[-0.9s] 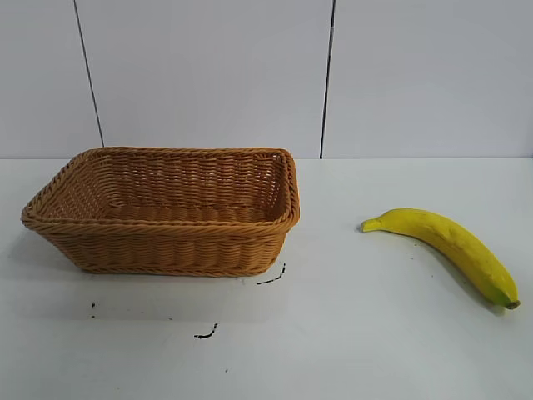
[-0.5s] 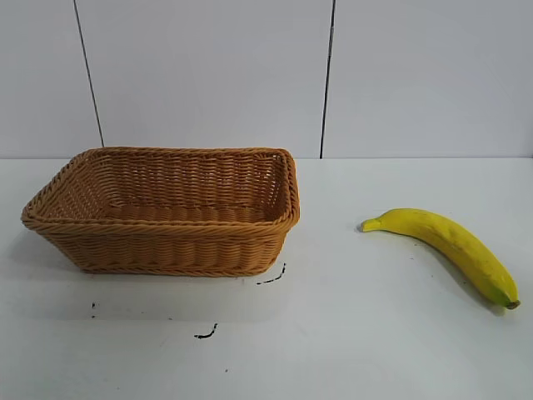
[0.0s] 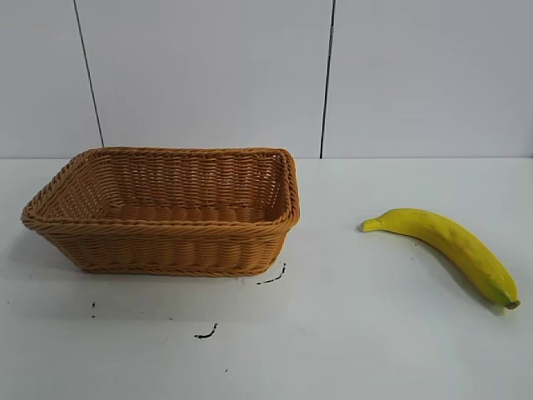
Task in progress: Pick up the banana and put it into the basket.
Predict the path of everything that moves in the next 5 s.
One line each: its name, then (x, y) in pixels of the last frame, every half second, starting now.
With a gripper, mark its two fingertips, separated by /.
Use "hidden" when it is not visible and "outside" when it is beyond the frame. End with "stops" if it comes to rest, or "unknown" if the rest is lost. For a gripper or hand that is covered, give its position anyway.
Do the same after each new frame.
yellow banana: (450, 246) (450, 246) (450, 246) (450, 246) (450, 246) (453, 236) (456, 226) (449, 147) (398, 82) (267, 89) (193, 142)
black robot gripper: outside outside (525, 110)/(531, 88) (460, 157)/(518, 133) (437, 221)/(495, 198) (444, 228)/(490, 207) (450, 235)/(485, 215) (445, 163)/(476, 143) (394, 100)/(423, 78) (270, 109)/(293, 86) (195, 160)/(216, 141)

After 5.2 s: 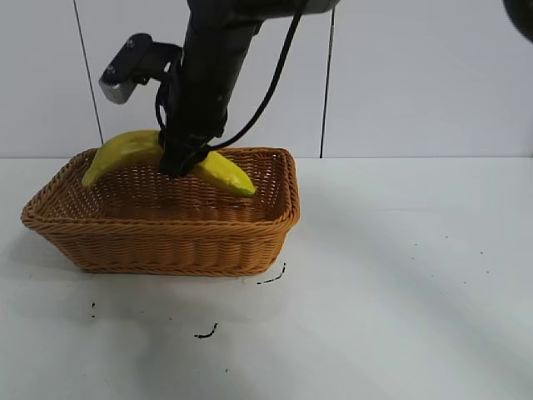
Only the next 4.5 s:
yellow banana: (169, 159) (163, 193) (163, 214) stops
black robot gripper: (171, 177)/(192, 158) (165, 203)/(188, 184) (172, 176)/(217, 137) (265, 118)/(324, 100) (377, 101)/(438, 93) (439, 103)/(509, 98) outside outside outside outside

